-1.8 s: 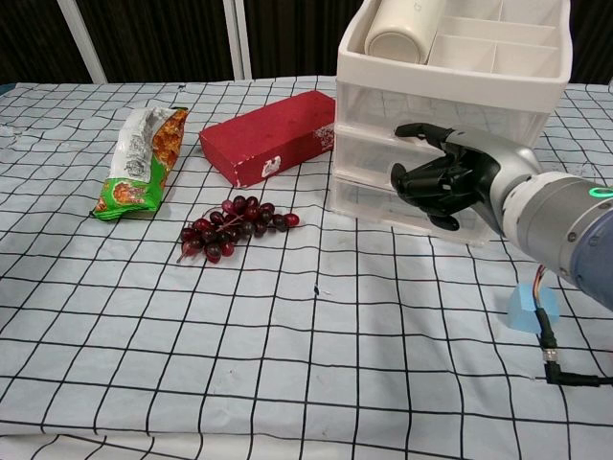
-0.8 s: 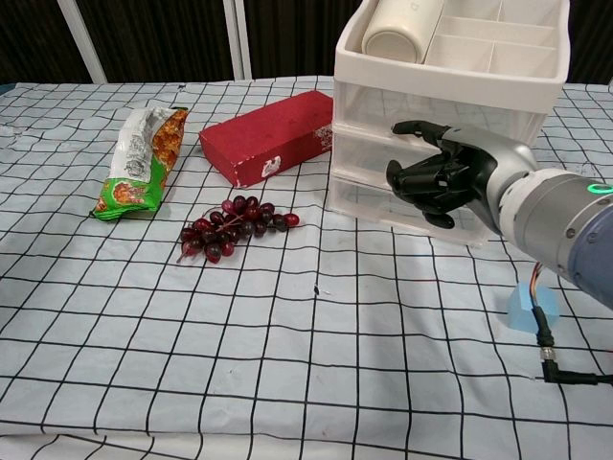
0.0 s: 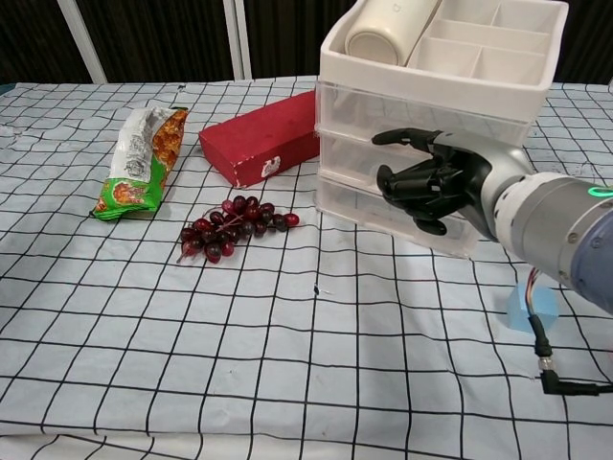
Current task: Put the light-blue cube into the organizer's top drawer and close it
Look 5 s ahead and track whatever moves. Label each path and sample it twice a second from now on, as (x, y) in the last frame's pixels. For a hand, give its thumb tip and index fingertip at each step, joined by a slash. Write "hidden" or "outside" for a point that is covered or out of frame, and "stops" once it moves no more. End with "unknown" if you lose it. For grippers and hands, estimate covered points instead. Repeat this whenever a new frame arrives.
clear plastic top drawer: (432, 107) (427, 117) (423, 124) (423, 124) (421, 127) (415, 138) (411, 146) stops
five-fingered robot hand: (384, 168)/(374, 140) (388, 196)/(376, 155) (407, 184)/(391, 128) (445, 142)/(421, 85) (467, 150)/(435, 120) (468, 165)/(428, 160) (465, 181)/(441, 132) outside outside (588, 355)/(557, 281) (553, 338)/(532, 275)

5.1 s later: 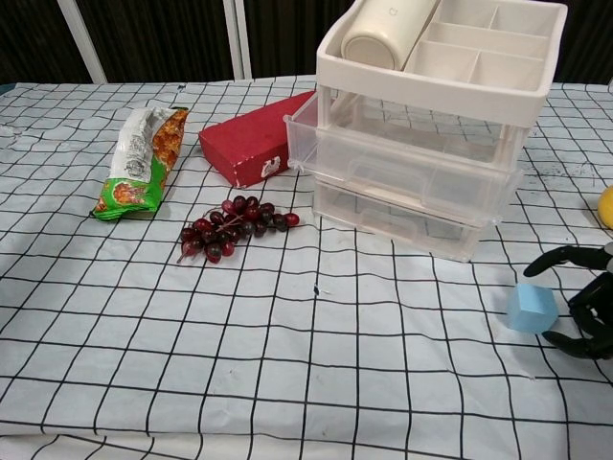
light-blue cube: (533, 309) (536, 299) (564, 238) (547, 137) (470, 106) (435, 106) (434, 135) (431, 155) stops
five-fingered robot hand: (544, 334)/(526, 273) (548, 318)/(539, 271) (582, 257)/(578, 207) (569, 159)/(563, 97) (487, 126)/(484, 72) (449, 122)/(450, 77) (458, 115)/(448, 72) (466, 128)/(455, 112) (442, 216)/(437, 214) (363, 272)/(360, 271) (337, 232)/(334, 231)

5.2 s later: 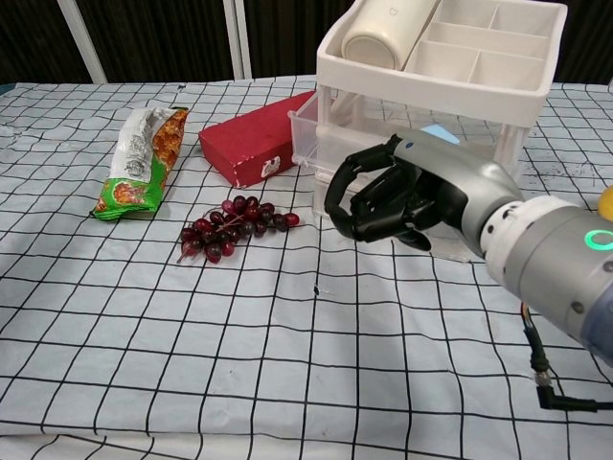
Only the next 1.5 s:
light-blue cube: (433, 149) hidden (460, 116) (470, 112)
clear plastic top drawer: (416, 142) (431, 111) (445, 104) (454, 99)
white drawer organizer: (431, 122) (431, 122) (443, 112) (451, 107)
cream cylindrical bottle: (390, 26) (391, 26) (405, 23) (415, 22)
five-fingered robot hand: (332, 209)/(329, 208) (370, 168)/(367, 166) (401, 156)/(398, 155) (452, 169)/(448, 168)

